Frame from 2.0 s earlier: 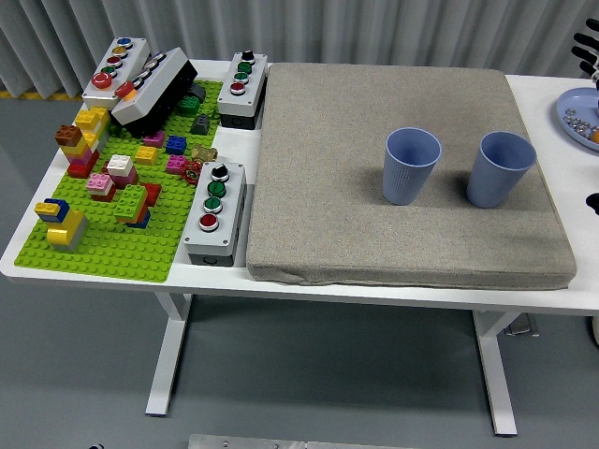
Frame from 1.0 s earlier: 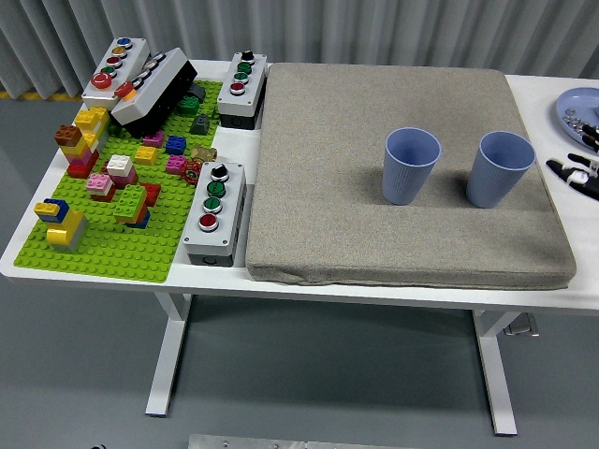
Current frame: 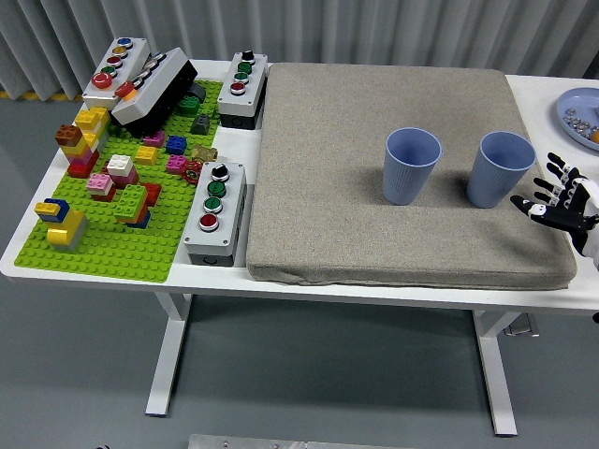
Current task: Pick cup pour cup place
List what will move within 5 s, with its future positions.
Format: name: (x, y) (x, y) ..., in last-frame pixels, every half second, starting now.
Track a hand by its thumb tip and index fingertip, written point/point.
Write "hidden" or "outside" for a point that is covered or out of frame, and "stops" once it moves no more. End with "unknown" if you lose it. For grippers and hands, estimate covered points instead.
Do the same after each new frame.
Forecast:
blue plastic cup: (499, 169) (499, 169) (499, 169) (499, 169) (498, 169) (498, 169) (499, 167) (486, 154) (466, 128) (463, 120) (462, 119)
right robot hand: (511, 198)/(548, 155) (507, 194)/(545, 153) (497, 190)/(536, 150) (484, 184)/(529, 146) (480, 181)/(522, 146) (475, 181)/(516, 149) (477, 178)/(515, 147) (463, 171)/(498, 133) (448, 157)/(475, 103) (448, 151)/(464, 91) (452, 149)/(457, 89)

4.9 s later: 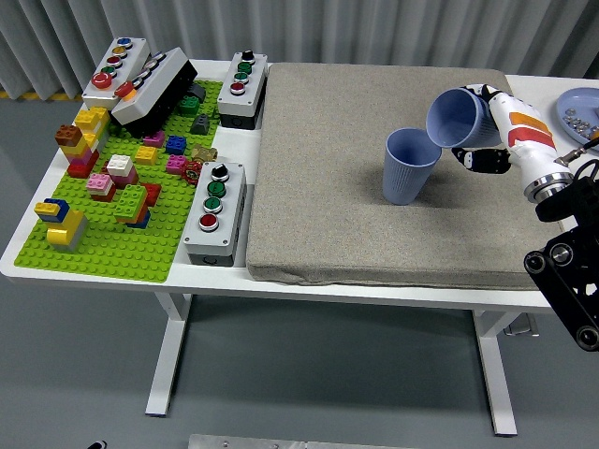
right robot hand: (452, 150)/(459, 90) (449, 148)/(450, 88) (450, 139)/(446, 80) (453, 140)/(446, 80) (455, 139)/(446, 78) (457, 139)/(446, 79) stops

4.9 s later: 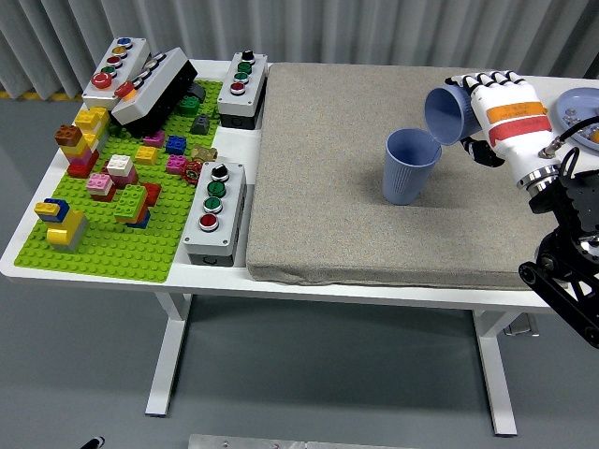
blue plastic cup: (461, 112) (463, 110) (501, 117) (527, 130) (517, 154) (507, 166) (501, 167) stops
right robot hand: (461, 139)/(446, 81) (457, 138)/(450, 79) (483, 134)/(505, 91) (501, 138)/(548, 113) (491, 161)/(537, 135) (480, 174)/(525, 149) (476, 175)/(520, 150) (473, 175)/(516, 149) (472, 179)/(516, 149) (483, 189)/(525, 152) (515, 171)/(554, 138)

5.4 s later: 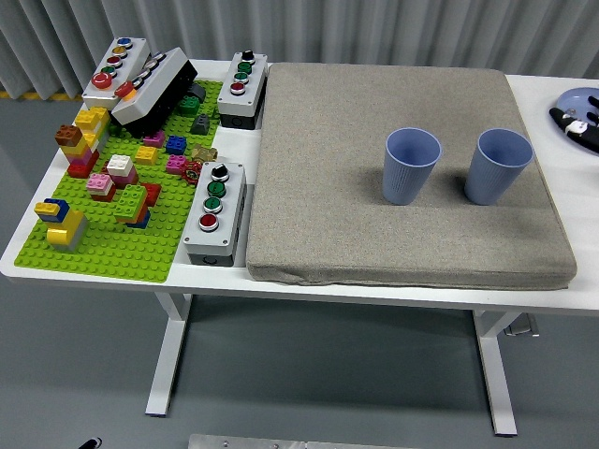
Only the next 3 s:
right robot hand: (550, 111)/(589, 98) outside (592, 90)/(596, 58) (588, 90)/(591, 59) (583, 87)/(587, 56) stops

